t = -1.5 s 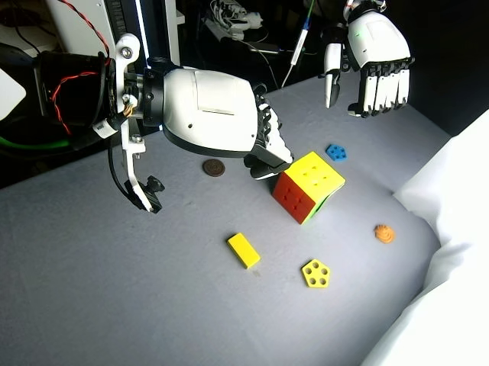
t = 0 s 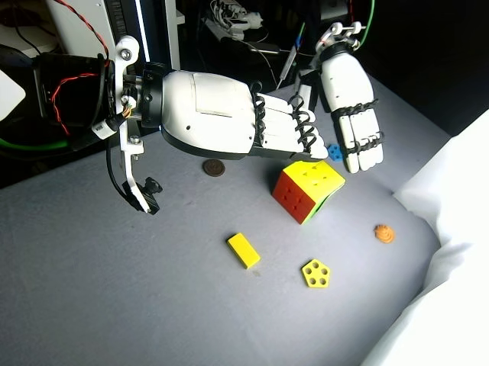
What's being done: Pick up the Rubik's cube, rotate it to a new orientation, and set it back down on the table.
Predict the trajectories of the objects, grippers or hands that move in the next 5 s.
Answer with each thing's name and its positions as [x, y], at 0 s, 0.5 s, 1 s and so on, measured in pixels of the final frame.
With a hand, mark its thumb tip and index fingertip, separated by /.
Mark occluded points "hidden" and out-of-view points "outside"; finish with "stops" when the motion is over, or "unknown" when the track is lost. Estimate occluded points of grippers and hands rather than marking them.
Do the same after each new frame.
Rubik's cube: [308, 188] [308, 188] [308, 188] [308, 188] [308, 188] [309, 189] [309, 189] [307, 187] [306, 185] [303, 178] [301, 167]
right robot hand: [298, 124]/[354, 172] [294, 135]/[350, 182] [291, 145]/[346, 192] [289, 153]/[344, 200] [290, 159]/[345, 205] [290, 163]/[342, 210] [290, 164]/[342, 210] [288, 163]/[338, 207] [286, 162]/[334, 204] [284, 156]/[330, 198] [282, 144]/[327, 189]

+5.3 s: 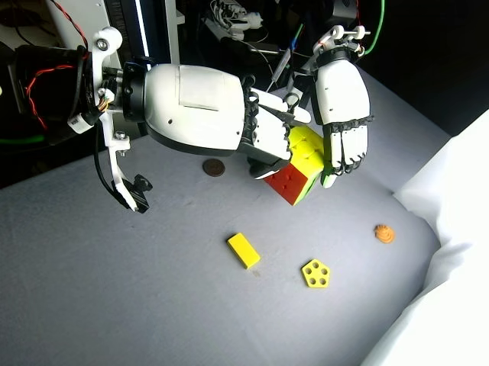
left robot hand: [252, 120]/[309, 118] [250, 129]/[292, 132] [253, 138]/[289, 140] [252, 140]/[287, 142] [248, 141]/[281, 143] [246, 142]/[279, 143] [246, 143]/[278, 144] [245, 145]/[277, 146] [244, 147]/[275, 149] stops
right robot hand: [281, 138]/[326, 186] [282, 137]/[329, 185] [284, 139]/[332, 185] [284, 140]/[332, 185] [285, 141]/[334, 185] [286, 141]/[335, 185] [287, 141]/[336, 185] [288, 142]/[337, 185] [289, 143]/[338, 185] stops

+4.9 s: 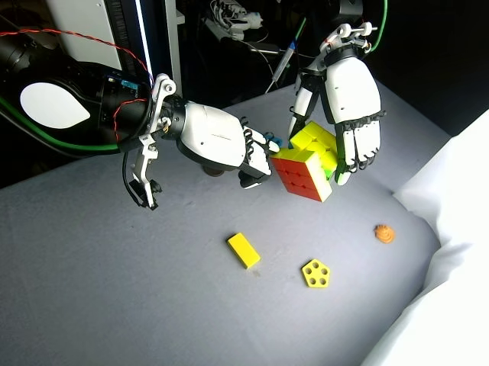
left robot hand: [248, 148]/[278, 149] [248, 150]/[277, 152] [247, 152]/[276, 154] [246, 154]/[274, 157] [249, 155]/[278, 158] [251, 155]/[280, 156] [250, 157]/[280, 161] [249, 160]/[280, 165] [237, 163]/[274, 177] [231, 165]/[276, 186] [239, 161]/[292, 183]

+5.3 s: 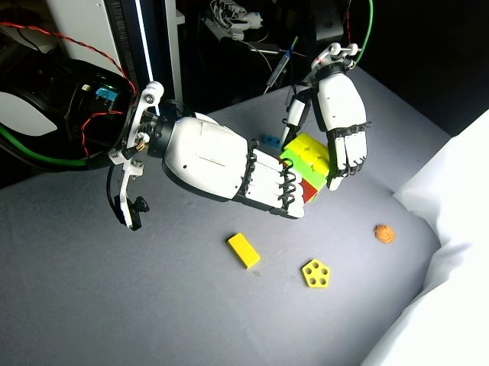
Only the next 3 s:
left robot hand: [244, 154]/[300, 178] [246, 153]/[301, 176] [246, 152]/[301, 175] [247, 152]/[301, 175] [247, 152]/[302, 175] [247, 152]/[295, 178] [244, 156]/[269, 177]
right robot hand: [281, 149]/[332, 189] [281, 153]/[329, 191] [279, 155]/[330, 192] [275, 155]/[336, 193] [267, 151]/[337, 191] [273, 129]/[336, 172] [281, 122]/[313, 140]

